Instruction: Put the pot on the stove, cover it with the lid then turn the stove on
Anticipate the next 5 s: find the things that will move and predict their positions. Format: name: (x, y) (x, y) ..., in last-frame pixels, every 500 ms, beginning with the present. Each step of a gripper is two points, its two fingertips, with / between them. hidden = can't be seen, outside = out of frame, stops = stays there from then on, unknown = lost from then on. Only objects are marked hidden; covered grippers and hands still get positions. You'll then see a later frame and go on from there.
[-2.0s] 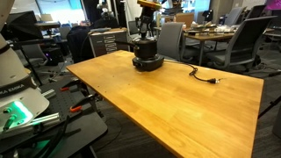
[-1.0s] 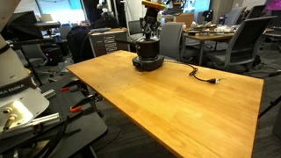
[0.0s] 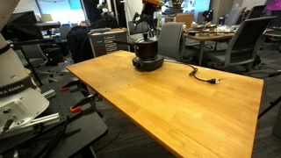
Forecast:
gripper: (149, 35)/(136, 31) (153, 25)/(139, 22) (166, 18)/(151, 16) (172, 14)/(156, 14) (175, 29)/(159, 26) (174, 33)/(159, 30) (165, 57)/(152, 51) (160, 65)/(149, 57) (151, 76)/(141, 66) (150, 76)/(141, 66) (156, 79)/(145, 70)

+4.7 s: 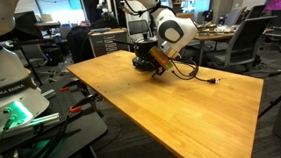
gripper: (152, 77)/(142, 67) (160, 80)/(148, 73) (162, 81)/(149, 75) (162, 77)/(150, 72) (158, 73)/(147, 71) (163, 78)/(150, 75) (166, 82)/(152, 79) (158, 78)/(144, 79) (145, 77)/(131, 81) (144, 76)/(130, 80) (137, 65)/(124, 69)

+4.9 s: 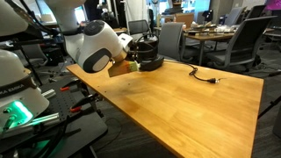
gripper: (138, 65)/(125, 69) (137, 64)/(123, 68) (138, 55)/(127, 59) (143, 68)/(132, 70) (137, 74)/(127, 74) (137, 74)/(127, 74) (139, 71)/(129, 70) (149, 61)/(139, 61) (141, 70)/(131, 69) (139, 71)/(129, 70) (139, 65)/(128, 65)

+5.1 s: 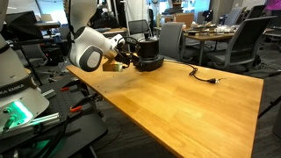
gripper: (139, 64)/(129, 64) (139, 64)/(129, 65) (141, 64)/(131, 65) (141, 64)/(135, 66) (142, 67)/(135, 68) (141, 69)/(137, 69) (141, 69)/(138, 69) (139, 69)/(138, 69) (139, 68)/(137, 68) (145, 62)/(138, 63) (146, 65)/(136, 66)

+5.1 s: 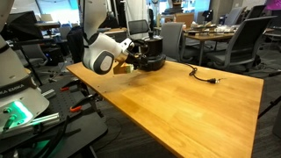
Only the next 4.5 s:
gripper: (147, 65)/(137, 67) (149, 64)/(139, 65) (150, 63)/(140, 65) (150, 64)/(142, 66) (147, 66)/(143, 67) (147, 66)/(143, 66) (147, 67)/(143, 66) (146, 67)/(142, 65) (144, 68)/(140, 65) (139, 71)/(133, 65)

